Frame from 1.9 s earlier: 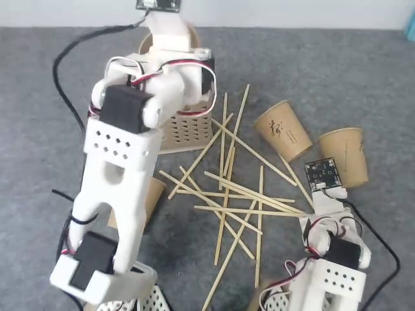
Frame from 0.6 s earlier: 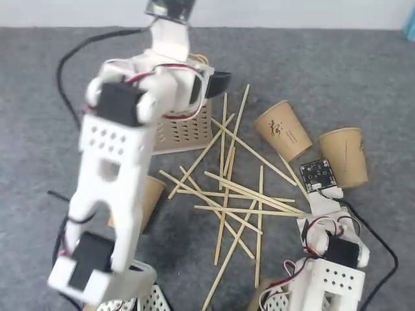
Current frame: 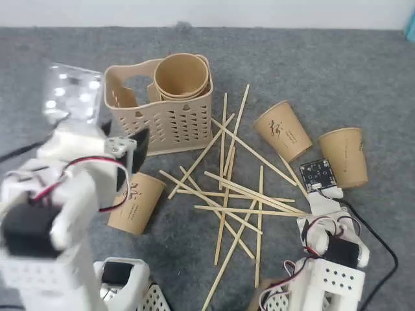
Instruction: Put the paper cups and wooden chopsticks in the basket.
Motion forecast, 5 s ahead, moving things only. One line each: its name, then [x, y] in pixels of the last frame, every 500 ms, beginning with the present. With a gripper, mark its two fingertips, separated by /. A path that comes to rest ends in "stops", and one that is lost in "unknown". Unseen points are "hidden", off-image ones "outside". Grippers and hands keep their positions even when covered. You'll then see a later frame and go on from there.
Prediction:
brown paper cup: [137, 203] [137, 203] [133, 209] [128, 215] [104, 224] [67, 255] [45, 226] [27, 203] hidden [82, 80] [132, 42]
left gripper: [109, 123]/[148, 128] [124, 181]/[151, 184] [130, 188]/[149, 190] [135, 194]/[148, 197] [112, 200]/[123, 198] [77, 235]/[87, 237] [58, 217]/[66, 220] [43, 197]/[49, 200] [43, 167]/[49, 167] [102, 77]/[109, 76] [151, 42]/[158, 42]

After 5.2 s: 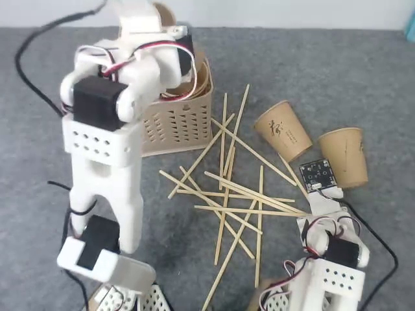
brown paper cup: [154, 39] [167, 52] [178, 72] [180, 76] stops
brown paper cup: [344, 157] [344, 157] [344, 157] [344, 157] [344, 157] [344, 157] [344, 157] [344, 157] [344, 155] [340, 154] [334, 167]
left gripper: [174, 40]/[180, 40] [187, 53]/[193, 54] [180, 51]/[209, 47] [132, 74]/[167, 70] [91, 118]/[121, 113] [108, 173]/[124, 163] [133, 188]/[143, 186] [137, 190]/[146, 188] stops
right gripper: [311, 216]/[318, 215] [311, 216]/[318, 215] [311, 216]/[318, 215] [311, 216]/[318, 215] [311, 216]/[318, 215] [312, 215]/[320, 214] [319, 201]/[327, 201] [330, 159]/[342, 160] [332, 123]/[348, 126] [323, 129]/[339, 132] [335, 148]/[351, 150]

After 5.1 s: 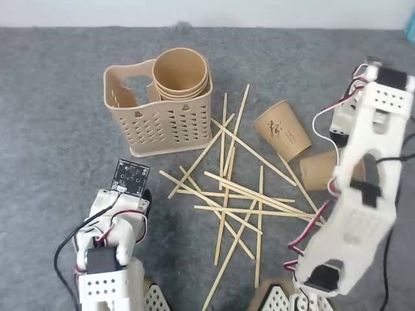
brown paper cup: [333, 170] [333, 170] [334, 168] [335, 164] [337, 161] [337, 163] [338, 166] [339, 168] [321, 160] [304, 154] [285, 161]
brown paper cup: [283, 131] [283, 131] [283, 130] [282, 128] [282, 127] [282, 128] [282, 129] [282, 130] [273, 126] [266, 122] [266, 122]
right gripper: [338, 152]/[354, 154] [352, 164]/[364, 167] [357, 168]/[368, 172] [358, 168]/[368, 172] [358, 168]/[367, 171] [361, 173]/[370, 175] [365, 177]/[374, 179] [368, 181]/[377, 183] [329, 164]/[342, 163] [295, 152]/[310, 149] [279, 161]/[293, 156]

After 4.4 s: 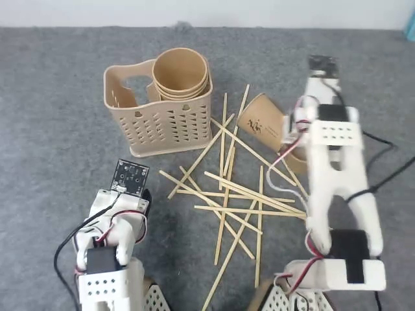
brown paper cup: [307, 153] [289, 159] [270, 166] [268, 169] [293, 162] [313, 153] [324, 150] [269, 113] [217, 73] [191, 60] [185, 66]
right gripper: [298, 150]/[314, 148] [282, 159]/[296, 154] [265, 168]/[279, 161] [274, 171]/[286, 162] [310, 162]/[321, 156] [330, 154]/[341, 150] [343, 144]/[352, 143] [291, 102]/[301, 98] [240, 58]/[251, 53] [213, 46]/[223, 42] [212, 48]/[229, 42]

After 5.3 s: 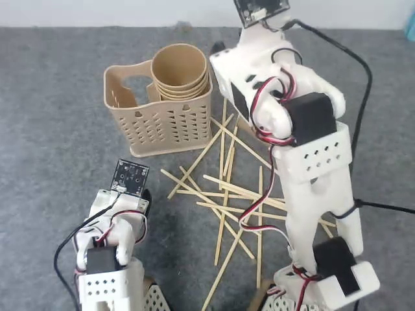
brown paper cup: [267, 122] [274, 129] [282, 135] [290, 141] [345, 162] [388, 174] [399, 176] [399, 176] [406, 180] stops
right gripper: [217, 44]/[245, 35] [235, 76]/[259, 66] [254, 107]/[272, 97] [272, 139]/[285, 128] [331, 153]/[344, 146] [391, 164]/[398, 162] outside outside [412, 178]/[414, 178] outside outside

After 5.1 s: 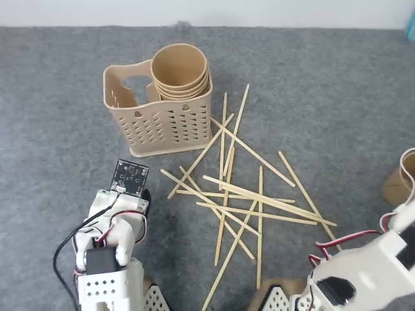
brown paper cup: [407, 179] [407, 179] [407, 179] [405, 176] [406, 176] [406, 176] [408, 174] [412, 168] [386, 160] [268, 96] [215, 76]
right gripper: outside outside outside outside outside outside outside outside [409, 162]/[414, 158] [293, 101]/[303, 91] [236, 69]/[246, 62]

